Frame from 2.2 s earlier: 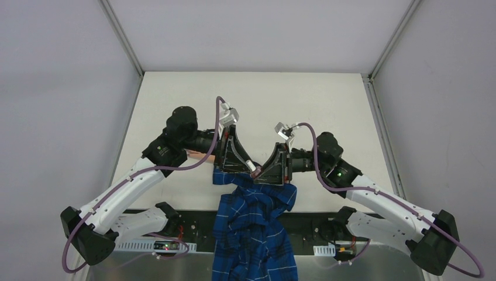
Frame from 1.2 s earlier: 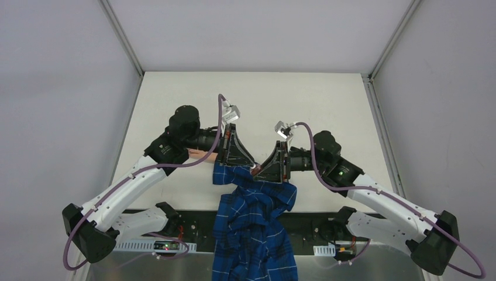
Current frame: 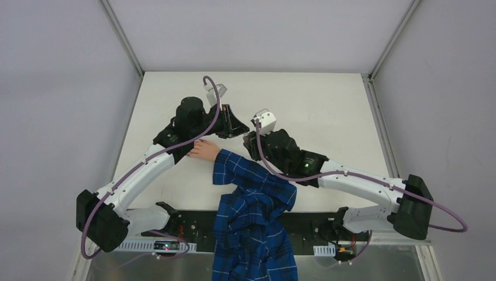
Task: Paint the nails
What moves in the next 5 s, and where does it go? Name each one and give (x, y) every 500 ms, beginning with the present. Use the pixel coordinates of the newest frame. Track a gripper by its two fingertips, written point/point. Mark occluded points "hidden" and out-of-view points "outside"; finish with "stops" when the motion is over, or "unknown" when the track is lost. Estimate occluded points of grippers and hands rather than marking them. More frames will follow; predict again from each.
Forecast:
nail polish bottle with white cap: (247, 137) (246, 134) (251, 145) (253, 156) (252, 165) (252, 166) (253, 168) (253, 167) (253, 160) (250, 145) (241, 134)
robot's left gripper: (249, 129)/(250, 129) (244, 127)/(251, 128) (234, 130)/(246, 139) (249, 144)/(250, 158) (254, 160)/(253, 164) (254, 159)/(253, 164) (253, 158)/(253, 162) (253, 160)/(253, 161) (254, 153)/(254, 154) (252, 137)/(253, 138) (244, 124)/(245, 124)
robot's right gripper: (246, 141)/(250, 139) (245, 134)/(250, 132) (260, 137)/(263, 135) (251, 171)/(252, 168) (250, 175)/(250, 172) (250, 175)/(250, 173) (251, 177)/(251, 174) (252, 177)/(252, 174) (251, 169)/(253, 166) (248, 151)/(251, 149) (240, 137)/(244, 134)

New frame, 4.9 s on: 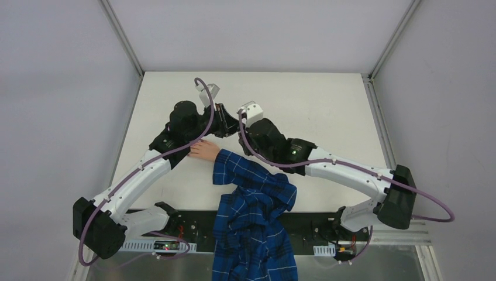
nail polish bottle with white cap: (241, 134) hidden hidden (267, 122) (257, 134) (250, 149) (248, 154) (248, 155) (249, 157) (249, 157) (246, 144)
robot's left gripper: (245, 125)/(246, 125) (239, 121)/(240, 121) (230, 125)/(242, 128) (230, 129)/(244, 137) (244, 138)/(249, 150) (246, 141)/(248, 152) (250, 148)/(250, 154) (251, 150)/(251, 154) (251, 148)/(252, 151) (251, 148)/(251, 150) (249, 136)/(250, 137)
robot's right gripper: (241, 138)/(245, 136) (236, 133)/(241, 131) (245, 125)/(250, 123) (263, 126)/(267, 125) (251, 144)/(252, 143) (248, 161)/(248, 159) (245, 166)/(245, 164) (245, 166)/(245, 164) (246, 167)/(246, 165) (246, 167)/(247, 164) (243, 151)/(246, 149)

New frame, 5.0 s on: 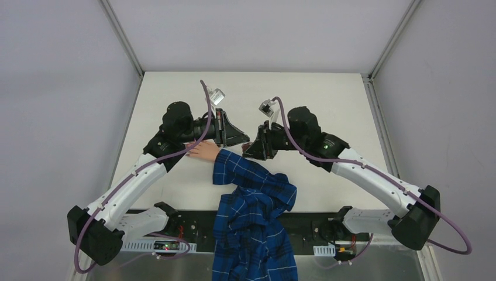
nail polish bottle with white cap: (246, 145) (240, 131) (255, 128) (257, 142) (253, 157) (253, 160) (253, 162) (253, 160) (252, 156) (249, 150) (245, 144)
robot's left gripper: (249, 137)/(250, 138) (237, 123)/(239, 123) (224, 123)/(239, 125) (233, 130)/(244, 140) (247, 147)/(250, 155) (255, 152)/(255, 156) (255, 154)/(255, 155) (252, 150)/(252, 151) (251, 149)/(252, 150) (251, 147)/(251, 148) (245, 135)/(246, 136)
robot's right gripper: (244, 152)/(246, 150) (234, 135)/(238, 133) (246, 127)/(250, 126) (252, 153)/(254, 152) (252, 169)/(252, 167) (252, 171)/(252, 170) (252, 172)/(252, 167) (256, 170)/(257, 161) (248, 167)/(249, 159) (247, 160)/(248, 158) (241, 148)/(244, 145)

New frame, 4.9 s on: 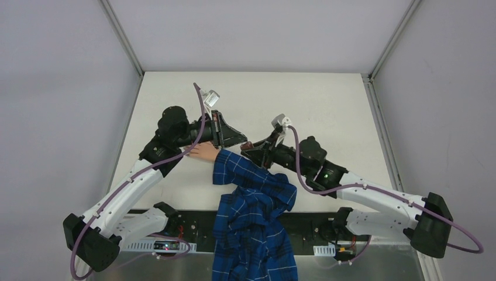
nail polish bottle with white cap: (246, 145) (234, 135) (247, 129) (255, 145) (255, 154) (255, 158) (256, 158) (254, 153) (252, 146) (247, 138) (243, 135)
robot's left gripper: (247, 137)/(247, 137) (233, 126)/(234, 126) (220, 125)/(236, 130) (236, 132)/(245, 143) (250, 148)/(252, 156) (253, 150)/(254, 155) (255, 154)/(255, 155) (256, 151)/(256, 152) (252, 140)/(253, 140) (247, 133)/(248, 132) (243, 131)/(244, 130)
robot's right gripper: (242, 150)/(245, 147) (231, 137)/(235, 134) (245, 133)/(249, 131) (254, 153)/(255, 151) (256, 166)/(256, 164) (257, 168)/(256, 166) (257, 168)/(256, 167) (256, 164)/(257, 162) (250, 152)/(252, 150) (246, 143)/(250, 141) (243, 141)/(247, 139)

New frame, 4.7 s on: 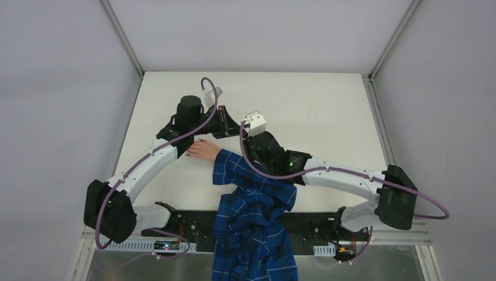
nail polish bottle with white cap: (244, 134) (243, 135) (253, 137) (256, 153) (254, 160) (255, 162) (255, 161) (255, 160) (255, 154) (246, 144) (241, 137)
robot's left gripper: (245, 131)/(246, 131) (243, 131)/(245, 131) (233, 129)/(244, 131) (246, 141)/(250, 151) (253, 152)/(253, 159) (254, 154)/(254, 158) (255, 154)/(255, 157) (255, 155)/(255, 156) (255, 146)/(256, 147) (247, 135)/(248, 135) (242, 129)/(243, 129)
robot's right gripper: (244, 142)/(248, 140) (243, 141)/(247, 139) (252, 144)/(256, 142) (254, 163)/(255, 161) (255, 170)/(254, 168) (254, 171)/(254, 169) (254, 170)/(254, 169) (254, 170)/(253, 168) (254, 160)/(255, 158) (244, 149)/(247, 147) (240, 141)/(244, 139)

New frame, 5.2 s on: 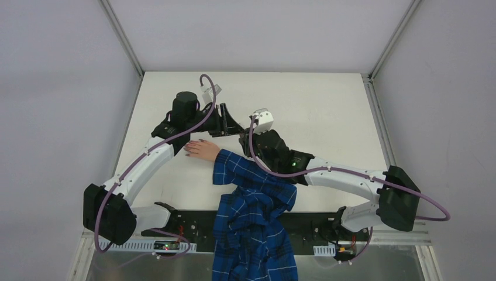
nail polish bottle with white cap: (243, 137) (256, 134) (249, 148) (249, 152) (250, 155) (248, 153) (248, 148) (248, 144) stops
robot's left gripper: (240, 130)/(245, 129) (230, 126)/(241, 131) (240, 137)/(246, 147) (247, 146)/(247, 153) (248, 150)/(248, 151) (250, 146)/(250, 146) (251, 140)/(251, 140) (251, 135)/(251, 135) (248, 136)/(248, 137) (246, 138)/(247, 139) (244, 137)/(245, 138)
robot's right gripper: (241, 138)/(245, 136) (253, 141)/(257, 140) (248, 159)/(248, 157) (249, 165)/(248, 163) (249, 165)/(248, 163) (248, 160)/(248, 158) (244, 153)/(246, 151) (246, 147)/(249, 145) (245, 147)/(249, 145) (244, 152)/(248, 149) (247, 154)/(251, 151)

